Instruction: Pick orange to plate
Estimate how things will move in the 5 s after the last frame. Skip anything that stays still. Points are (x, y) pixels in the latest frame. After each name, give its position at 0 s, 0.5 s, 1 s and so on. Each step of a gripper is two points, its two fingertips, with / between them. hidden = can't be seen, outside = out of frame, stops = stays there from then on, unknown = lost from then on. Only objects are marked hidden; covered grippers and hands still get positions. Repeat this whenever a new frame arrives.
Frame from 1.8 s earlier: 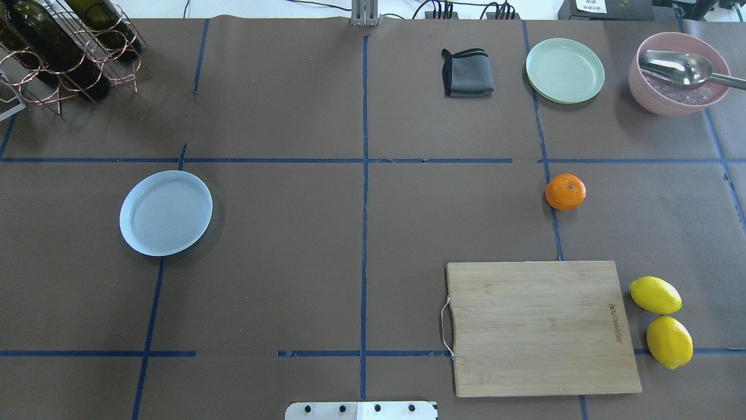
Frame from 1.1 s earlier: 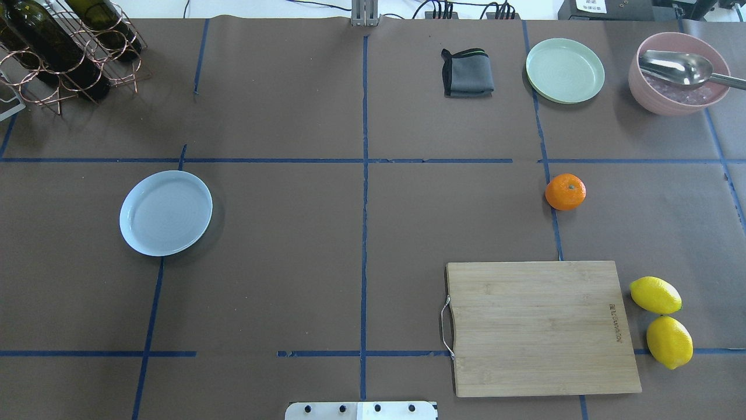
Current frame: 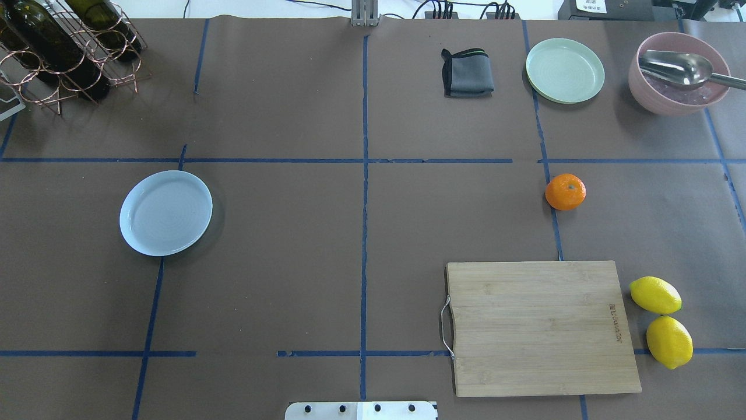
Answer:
light blue plate: (166, 212) (166, 212) (166, 212) (166, 212) (166, 212) (168, 212) (216, 190) (314, 172) (358, 187) (370, 196) (371, 198)
robot's left gripper: outside outside/(7, 153) (57, 184)/(98, 184) (95, 207)/(135, 206) (110, 210)/(140, 210) (130, 208)/(133, 208) (180, 182)/(181, 182) (272, 170)/(273, 169) (326, 195)/(327, 194) (315, 198)/(337, 195) (237, 167)/(280, 173)

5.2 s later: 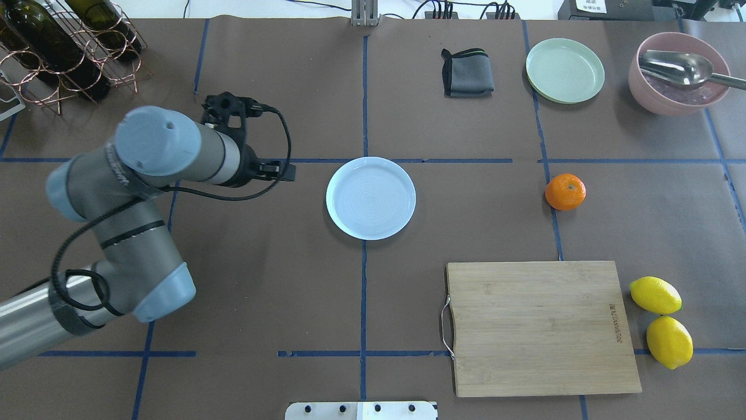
robot's left gripper: (199, 149)/(243, 159) (29, 109)/(75, 131) outside outside outside stops
robot's right gripper: outside outside outside outside (716, 149)/outside (623, 169)/(662, 155) (575, 193)/(613, 180) (563, 201)/(601, 187) (554, 201)/(592, 187) (548, 202)/(585, 187) (546, 202)/(578, 189)

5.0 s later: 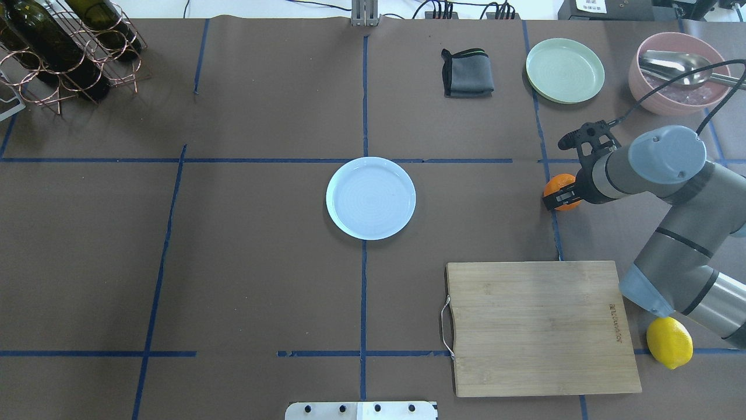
orange: (562, 191) (517, 171) (423, 166) (373, 190) (371, 196) stops
robot's right gripper: (546, 202)/(577, 189) (506, 182)/(535, 172) (402, 172)/(435, 165) (355, 196)/(387, 191) (351, 201)/(389, 195) (364, 171)/(407, 164) (516, 111)/(563, 93) (690, 95)/(730, 69) outside outside outside

